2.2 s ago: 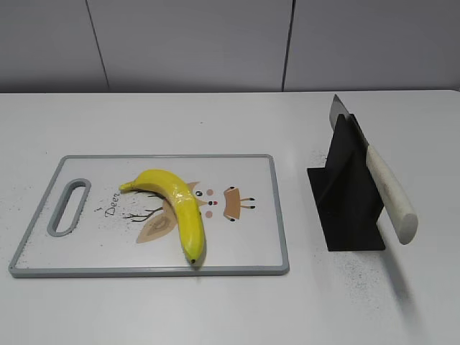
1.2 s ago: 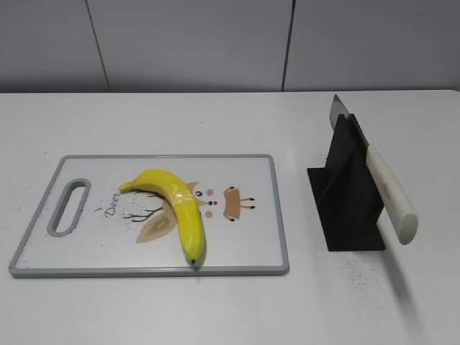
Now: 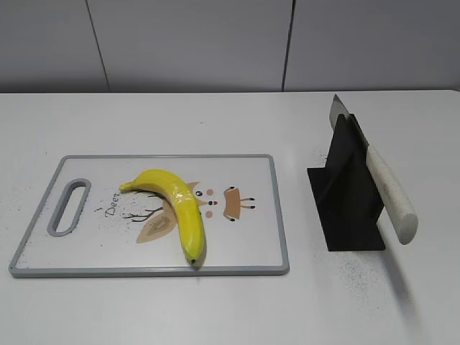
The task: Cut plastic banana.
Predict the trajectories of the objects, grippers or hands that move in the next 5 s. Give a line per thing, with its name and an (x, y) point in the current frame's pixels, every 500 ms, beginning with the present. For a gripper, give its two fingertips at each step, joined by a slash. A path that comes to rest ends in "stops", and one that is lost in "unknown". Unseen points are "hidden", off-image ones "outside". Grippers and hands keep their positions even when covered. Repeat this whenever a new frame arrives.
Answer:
white-handled knife: (371, 162) (371, 162) (371, 162) (371, 162) (372, 160) (371, 125) (380, 69) (393, 39) (383, 16) (338, 22) (277, 63)
robot's right gripper: outside outside (438, 192)/outside (381, 220)/(429, 218) (391, 224)/(407, 224) (401, 181)/(418, 181) (416, 113)/(432, 113) (439, 67)/(456, 68) (442, 68)/(458, 65) (419, 52)/(430, 43) (359, 111)/(362, 101)

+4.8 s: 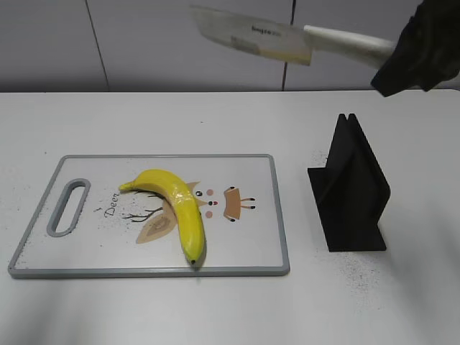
white-handled knife: (308, 44) (245, 83) (210, 102) (202, 98) (200, 102) (197, 149) (194, 187) (193, 171) (193, 144) (193, 118) (212, 98)
robot's left gripper: outside (57, 25)/(56, 77) (107, 70)/(101, 111) (111, 81)/(104, 119) (112, 97)/(112, 98) (125, 160)/(125, 161) (126, 207)/(126, 208) (113, 166)/(113, 166) (96, 123)/(96, 124) (93, 99)/(101, 137) (68, 76)/(92, 120)
robot's right gripper: (388, 81)/(396, 71) (334, 130)/(334, 120) (306, 109)/(305, 99) (303, 110)/(301, 100) (293, 106)/(292, 96) (280, 158)/(279, 150) (273, 195)/(272, 187) (275, 147)/(275, 137) (280, 114)/(279, 102) (280, 113)/(279, 103) (285, 111)/(286, 103)

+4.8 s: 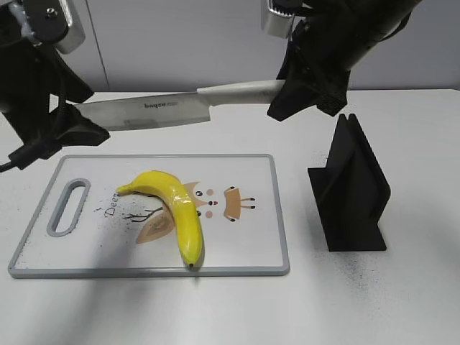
white-handled knife: (193, 104) (234, 90) (264, 73) (292, 55) (327, 56) (367, 72) (405, 110) (392, 137) (381, 148) (377, 155) (373, 165)
robot's left gripper: (91, 85)/(104, 136) outside/(34, 82) outside outside outside stops
robot's right gripper: (280, 110)/(280, 101) (307, 108)/(310, 100) (336, 84)/(343, 79) (341, 78)/(352, 76) (369, 88)/(382, 86) (404, 124)/(418, 123) (441, 170)/(457, 171) (428, 189)/(444, 190) (409, 197)/(424, 198) (386, 199)/(445, 203) (401, 119)/outside

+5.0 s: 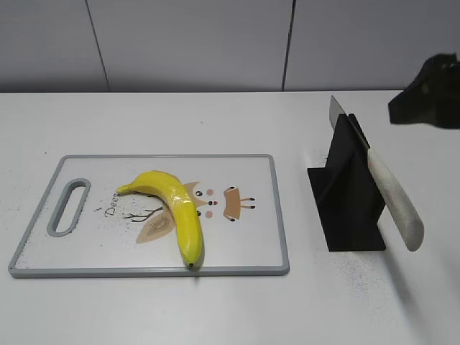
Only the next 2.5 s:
robot's right gripper: (406, 108)/outside outside outside stops

